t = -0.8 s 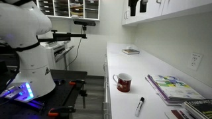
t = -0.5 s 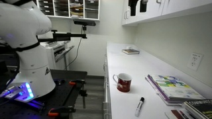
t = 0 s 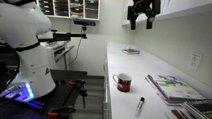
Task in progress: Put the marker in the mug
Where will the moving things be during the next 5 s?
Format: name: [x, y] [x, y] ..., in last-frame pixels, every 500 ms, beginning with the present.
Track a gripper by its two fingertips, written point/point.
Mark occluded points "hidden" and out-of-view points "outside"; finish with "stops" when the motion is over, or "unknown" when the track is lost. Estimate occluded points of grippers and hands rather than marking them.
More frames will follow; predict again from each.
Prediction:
white marker with black cap: [139, 107] [139, 107] [139, 107] [139, 107] [139, 107] [141, 108] [144, 106] [146, 99] [146, 88] [142, 76] [137, 70]
gripper: [149, 29]/[134, 30] [150, 70]/[132, 65] [150, 82]/[132, 76] [148, 89]/[130, 83] [150, 105]/[133, 97] [150, 111]/[138, 105] [147, 107]/[144, 105] [148, 96]/[145, 96] [148, 87]/[145, 87] [144, 74]/[141, 74] [139, 68]/[136, 68]

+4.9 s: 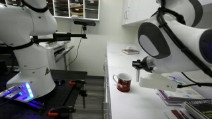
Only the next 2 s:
white marker with black cap: [138, 71] [133, 67] [129, 66] [126, 73] [123, 80]
gripper: [139, 69]/[137, 68] [134, 63]/[131, 63] [130, 63]/[127, 63] [130, 68]/[126, 67] [137, 68]/[126, 67]

